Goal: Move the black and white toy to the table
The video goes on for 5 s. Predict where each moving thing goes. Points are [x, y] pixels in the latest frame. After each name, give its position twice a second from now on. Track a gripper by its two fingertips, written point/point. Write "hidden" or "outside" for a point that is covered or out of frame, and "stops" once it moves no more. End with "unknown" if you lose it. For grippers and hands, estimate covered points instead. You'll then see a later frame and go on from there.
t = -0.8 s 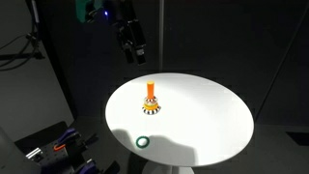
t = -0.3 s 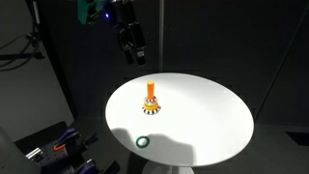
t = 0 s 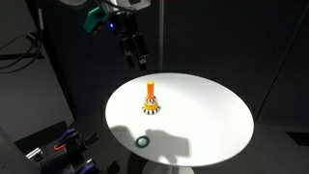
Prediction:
gripper: [143, 72]/[133, 69] [145, 82]/[134, 77] [146, 86]/[135, 80] [146, 86]/[135, 80] [146, 88]/[136, 82] [148, 90]/[138, 84] [150, 96]/[140, 90] [152, 99]/[142, 93] [154, 100]/[145, 94] [156, 100]/[146, 95] [156, 101]/[147, 96]

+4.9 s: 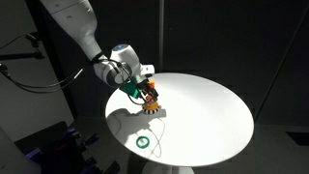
small black and white ring: [151, 100] [151, 97] [152, 94] [154, 86] [156, 77] [152, 88] [145, 105] [138, 122] [132, 116] [129, 112] [129, 112]
gripper: [156, 101]/[146, 95] [155, 99]/[148, 96] [156, 96]/[149, 93] [159, 87]/[152, 84] [160, 78]/[153, 74] [169, 81]/[163, 76] [172, 96]/[167, 90] [160, 109]/[156, 102] [159, 114]/[152, 105] [152, 114]/[145, 105] [149, 109]/[141, 101]

